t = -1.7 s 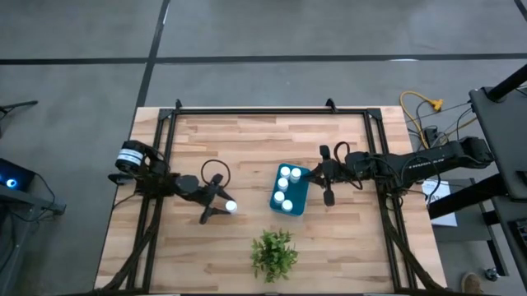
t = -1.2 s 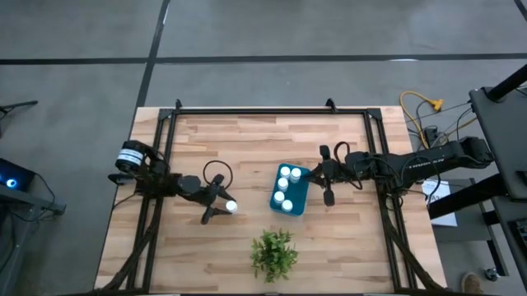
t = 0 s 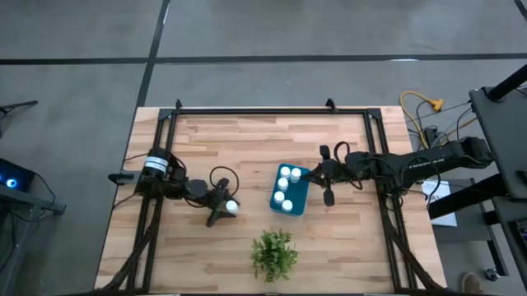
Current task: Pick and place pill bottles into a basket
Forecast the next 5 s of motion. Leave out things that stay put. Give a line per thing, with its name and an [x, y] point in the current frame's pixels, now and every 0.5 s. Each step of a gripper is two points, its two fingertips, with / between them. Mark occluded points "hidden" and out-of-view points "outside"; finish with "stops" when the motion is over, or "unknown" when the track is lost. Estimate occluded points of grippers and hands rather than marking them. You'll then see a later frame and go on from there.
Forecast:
white pill bottle: [232, 208] [233, 207] [233, 207] [234, 208] [235, 205] [235, 202] [234, 200] [233, 196] [235, 191] [237, 189] [239, 187]
robot's left gripper: [240, 206]/[236, 217] [240, 206]/[236, 217] [239, 208]/[237, 215] [241, 209]/[237, 216] [244, 203]/[240, 211] [244, 201]/[240, 208] [242, 201]/[238, 208] [240, 196]/[236, 203] [243, 189]/[239, 197] [245, 184]/[242, 192] [249, 184]/[245, 191]
robot's right gripper: [300, 177]/[300, 177] [300, 177]/[300, 177] [300, 177]/[300, 177] [298, 171]/[298, 171] [295, 173]/[294, 171] [282, 179]/[280, 164] [275, 183]/[273, 163] [277, 188]/[273, 166] [278, 190]/[274, 169] [272, 192]/[268, 170] [267, 198]/[260, 179]

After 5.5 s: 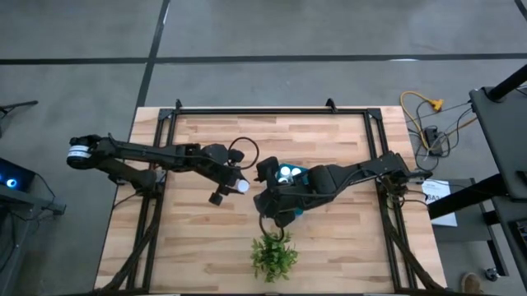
robot's right gripper: [263, 199]/[256, 179] [257, 203]/[250, 183] [255, 200]/[247, 181] [253, 198]/[243, 180] [254, 197]/[244, 180] [250, 193]/[240, 177] [251, 197]/[240, 182] [249, 196]/[238, 181] [247, 197]/[238, 184] [247, 199]/[239, 189] [246, 193]/[239, 178]

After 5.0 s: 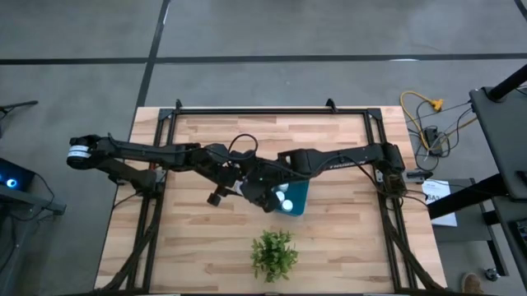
white pill bottle: [241, 187] [241, 187] [242, 187] [243, 187] [243, 187] [243, 186] hidden hidden [282, 171] [290, 174] [297, 180]
robot's left gripper: [248, 187]/[243, 195] [248, 186]/[244, 195] [248, 186]/[244, 195] [248, 186]/[244, 194] [248, 186]/[244, 194] [252, 181]/[247, 193] [245, 179]/[239, 193] [232, 165]/[229, 180] [219, 165]/[217, 180] stops
robot's right gripper: [246, 193]/[239, 178] [247, 194]/[239, 179] [245, 193]/[238, 179] [244, 193]/[238, 183] [243, 191]/[239, 183] [243, 189]/[239, 181] [247, 188]/[243, 180] [254, 183]/[251, 175] [269, 172]/[268, 164] [290, 172]/[290, 164] [298, 183]/[298, 175]

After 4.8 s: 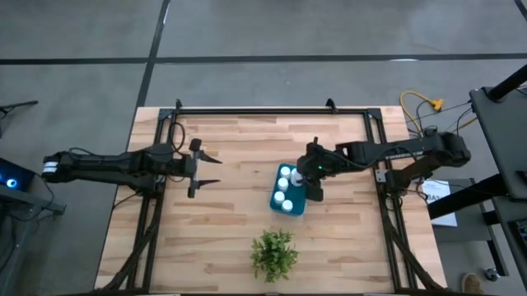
white pill bottle: [297, 177] [297, 184] [296, 188] stops
robot's right gripper: [297, 180]/[297, 172] [297, 186]/[297, 178] [295, 190]/[295, 183] [293, 193]/[293, 186] [294, 190]/[295, 184] [295, 191]/[295, 182] [294, 191]/[295, 182] [293, 194]/[294, 182] [290, 193]/[290, 181] [287, 187]/[287, 177] [292, 177]/[292, 176]

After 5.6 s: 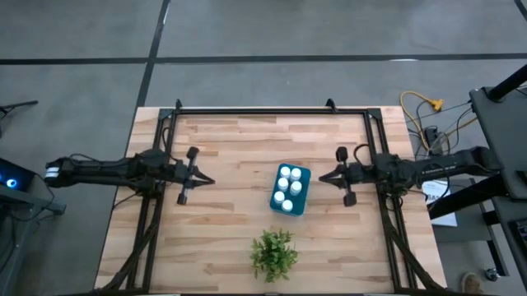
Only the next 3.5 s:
robot's left gripper: [215, 182]/[214, 182] [207, 187]/[207, 187] [205, 194]/[205, 194] [206, 192]/[206, 192] [207, 183]/[207, 183] stops
robot's right gripper: [317, 178]/[317, 178] [330, 184]/[330, 184] [330, 189]/[330, 189] [329, 190]/[329, 190] [326, 182]/[326, 181] stops

